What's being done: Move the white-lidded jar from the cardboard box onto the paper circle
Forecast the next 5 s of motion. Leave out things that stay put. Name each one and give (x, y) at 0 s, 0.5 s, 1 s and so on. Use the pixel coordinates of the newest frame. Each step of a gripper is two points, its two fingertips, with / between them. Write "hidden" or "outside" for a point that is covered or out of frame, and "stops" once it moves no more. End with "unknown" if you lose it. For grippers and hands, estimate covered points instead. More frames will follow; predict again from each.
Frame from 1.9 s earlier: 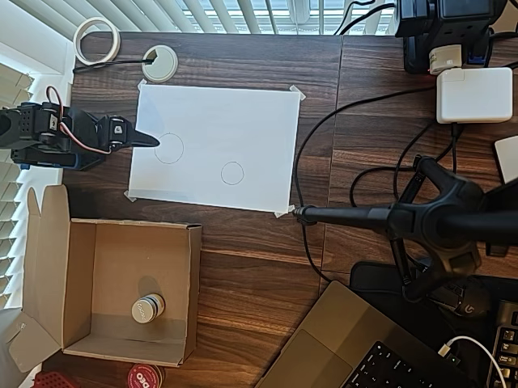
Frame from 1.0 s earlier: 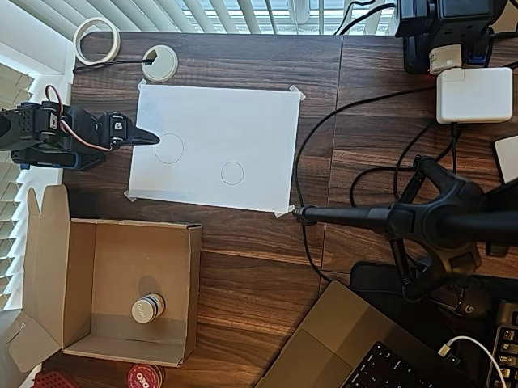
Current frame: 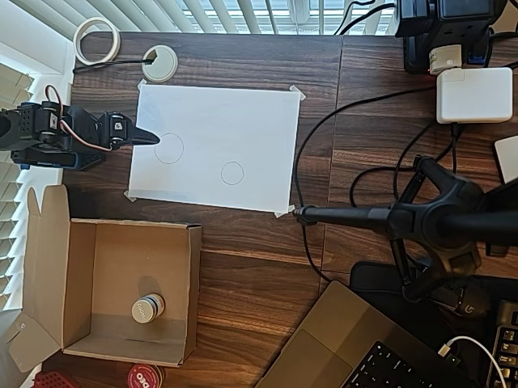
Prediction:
black robot gripper: (159, 140)/(158, 142) (159, 140)/(158, 142) (163, 134)/(158, 145) (167, 129)/(158, 147) (166, 187)/(146, 216) (154, 265)/(123, 289) (148, 312)/(112, 331) (161, 313)/(125, 333) (170, 306)/(135, 327) (165, 307)/(131, 327) (162, 307)/(133, 323)

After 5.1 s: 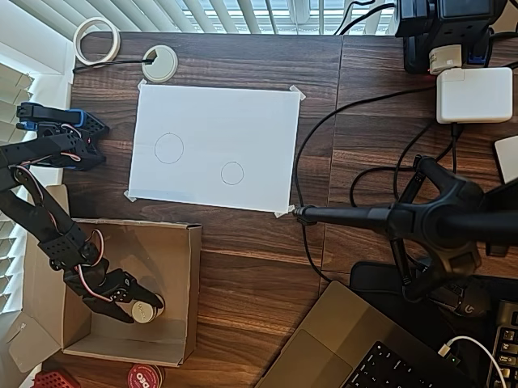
white-lidded jar: (148, 308) (147, 310) (146, 320) (183, 260) (209, 211) (229, 171) stops
black robot gripper: (162, 306)/(134, 322) (161, 309)/(137, 322) (159, 319)/(134, 334) (195, 247)/(172, 277) (218, 197)/(205, 227) (237, 157)/(231, 186) (234, 153)/(229, 182) (233, 155)/(227, 183) (236, 157)/(231, 184) (237, 153)/(231, 187) (226, 131)/(222, 173)

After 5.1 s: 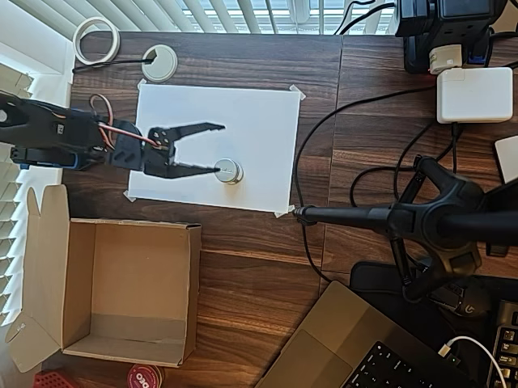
black robot gripper: (224, 127)/(220, 170) (178, 136)/(177, 139) (168, 136)/(166, 139) (158, 136)/(156, 138) stops

